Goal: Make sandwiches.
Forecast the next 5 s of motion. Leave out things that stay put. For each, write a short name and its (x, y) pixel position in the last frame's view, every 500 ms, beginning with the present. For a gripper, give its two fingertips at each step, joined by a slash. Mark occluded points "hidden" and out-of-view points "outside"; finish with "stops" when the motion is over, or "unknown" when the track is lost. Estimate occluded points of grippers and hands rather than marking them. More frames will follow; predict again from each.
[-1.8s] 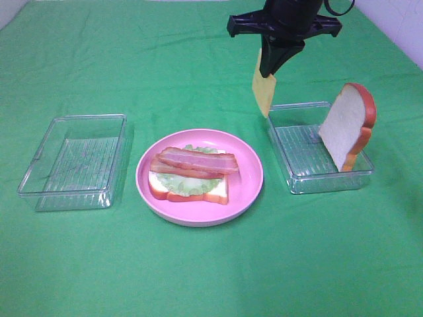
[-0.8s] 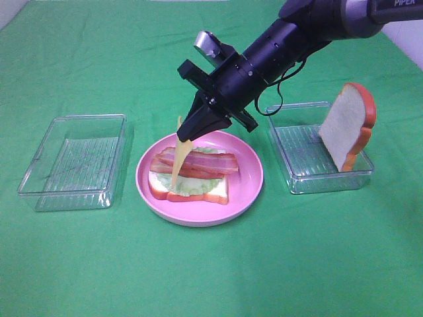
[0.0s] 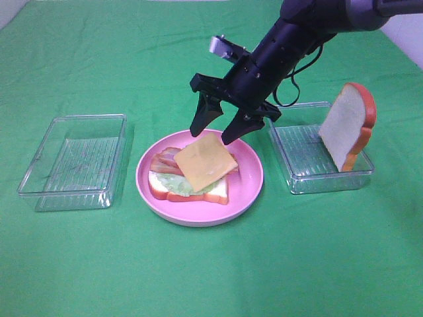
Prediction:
white bread slice: (348, 126) (348, 126) (348, 126) (348, 126) (348, 127) (321, 119) (293, 110) (263, 108) (224, 130) (193, 149) (197, 154)
black robot gripper: (194, 135)/(225, 143) (227, 90)/(265, 94) (329, 65)/(376, 65) (345, 80)/(391, 78) (339, 116)/(375, 117) (318, 106)/(345, 109) (296, 96)/(315, 100) (272, 93)/(284, 99) (235, 116)/(245, 125) (205, 137)/(214, 147) (204, 141)/(230, 158)

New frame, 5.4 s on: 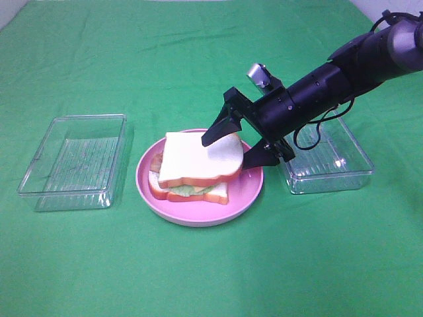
black robot gripper: (203, 144)/(243, 167) (238, 141)/(277, 152) (304, 116)/(352, 111) outside outside outside outside outside outside outside outside

